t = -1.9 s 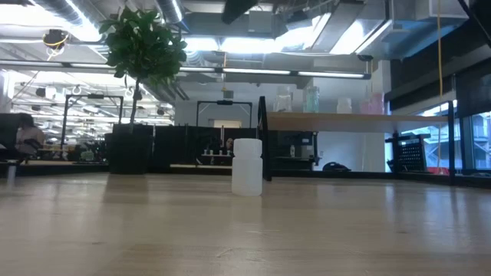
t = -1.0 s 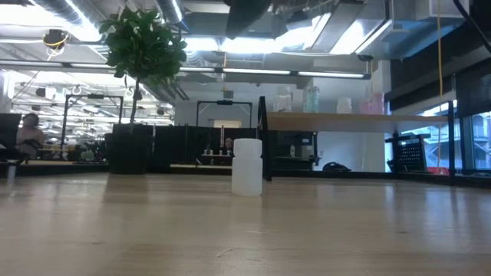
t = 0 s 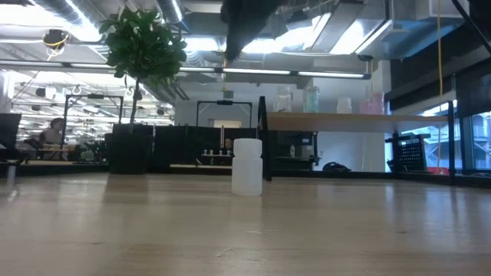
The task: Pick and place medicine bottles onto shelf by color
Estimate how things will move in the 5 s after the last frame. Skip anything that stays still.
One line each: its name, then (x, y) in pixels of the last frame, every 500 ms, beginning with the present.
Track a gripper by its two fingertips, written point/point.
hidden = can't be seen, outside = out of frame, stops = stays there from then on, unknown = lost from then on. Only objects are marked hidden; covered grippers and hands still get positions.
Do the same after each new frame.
white plastic medicine bottle: (247, 167) (247, 167) (247, 167) (247, 167) (246, 167) (245, 166) (245, 166) (245, 166) (252, 147) (290, 65) (329, 21)
right gripper: (232, 59)/(229, 63) (249, 101)/(236, 108) (261, 136)/(242, 144) (253, 145)/(239, 150) (250, 158)/(239, 158) (245, 164)/(239, 161) (244, 163)/(242, 161) (242, 162)/(246, 160) (245, 138)/(254, 136) (282, 54)/(295, 53) (321, 13)/(337, 11)

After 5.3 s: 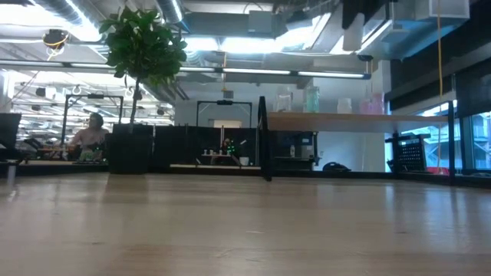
white plastic medicine bottle: (354, 31) (361, 62) (352, 81) (348, 93) (348, 99) stops
right gripper: (346, 28)/(362, 23) (353, 62)/(367, 55) (345, 80)/(360, 74) (342, 91)/(357, 85) (342, 97)/(356, 92) (341, 100)/(356, 94) (341, 100)/(357, 94) (339, 88)/(354, 85) (330, 66)/(343, 67) outside outside

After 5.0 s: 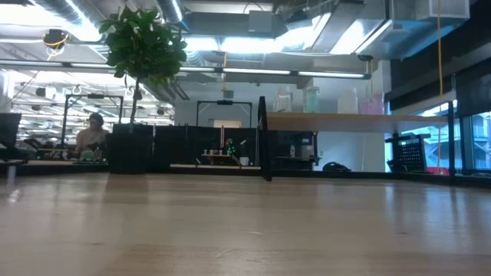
right gripper: outside outside outside outside outside outside (437, 9)/(437, 28) (436, 24)/(434, 41) (434, 32)/(431, 52) stops
left gripper: outside outside outside outside (87, 5)/(85, 22) (89, 17)/(88, 36) (93, 41)/(93, 60) (94, 47)/(93, 67) (94, 50)/(93, 71) stops

